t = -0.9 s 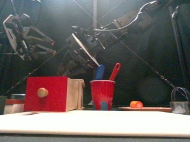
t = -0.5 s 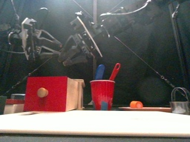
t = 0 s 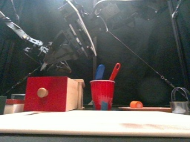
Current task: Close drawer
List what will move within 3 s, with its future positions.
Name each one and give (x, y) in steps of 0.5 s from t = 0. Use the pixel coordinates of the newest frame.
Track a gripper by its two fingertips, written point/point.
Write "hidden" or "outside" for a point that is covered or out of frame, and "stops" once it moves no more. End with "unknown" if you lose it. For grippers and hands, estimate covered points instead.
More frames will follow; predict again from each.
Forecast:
red wooden drawer with knob: (52, 94) (52, 94) (52, 94) (53, 94) (56, 94) (60, 95) (61, 95)
robot's left gripper: (68, 69)/(71, 66) (70, 79)/(73, 77) (66, 84)/(69, 82) (65, 86)/(69, 84) stops
robot's right gripper: (46, 52)/(51, 57) (45, 60)/(47, 61) (45, 68)/(47, 69) (52, 72)/(53, 73) (57, 75)/(58, 75) (61, 77)/(62, 78) (65, 80)/(66, 80)

